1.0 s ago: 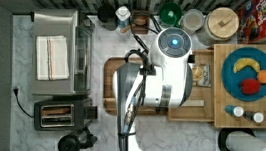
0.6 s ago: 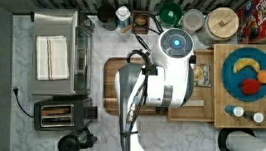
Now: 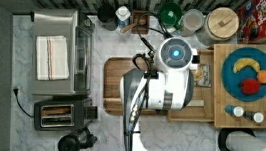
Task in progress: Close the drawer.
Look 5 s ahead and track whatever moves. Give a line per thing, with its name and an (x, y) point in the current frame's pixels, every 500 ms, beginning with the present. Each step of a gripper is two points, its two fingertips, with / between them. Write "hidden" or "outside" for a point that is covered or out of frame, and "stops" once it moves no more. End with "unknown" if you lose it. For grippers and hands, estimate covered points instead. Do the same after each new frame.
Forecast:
wooden drawer: (191, 85) (191, 85) (191, 85) (191, 85) (191, 85) (191, 85) (192, 85) (194, 85) (201, 85) (209, 85) (224, 85)
bag of chips: (192, 75) (192, 75) (192, 75) (192, 75) (192, 75) (192, 75) (193, 75) (195, 75) (202, 75) (210, 75) hidden
pale rectangular block: (192, 103) (192, 103) (192, 103) (192, 103) (192, 103) (192, 103) (193, 103) (195, 103) (201, 103) (210, 103) hidden
gripper: (167, 68)/(158, 61) (162, 80)/(143, 73) (147, 81)/(135, 79) (144, 68)/(141, 69) (145, 74)/(141, 75) (145, 85)/(142, 85) (149, 83)/(146, 84) (160, 82)/(156, 83) (164, 83)/(161, 83) (173, 81)/(170, 82) (195, 83)/(191, 83)

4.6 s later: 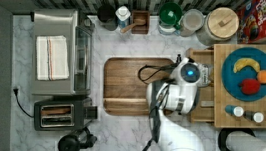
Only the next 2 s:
wooden drawer: (212, 85) (227, 85) (236, 85) stops
gripper: (176, 82)/(173, 82) (198, 83)/(195, 84) (201, 84)/(198, 84) stops

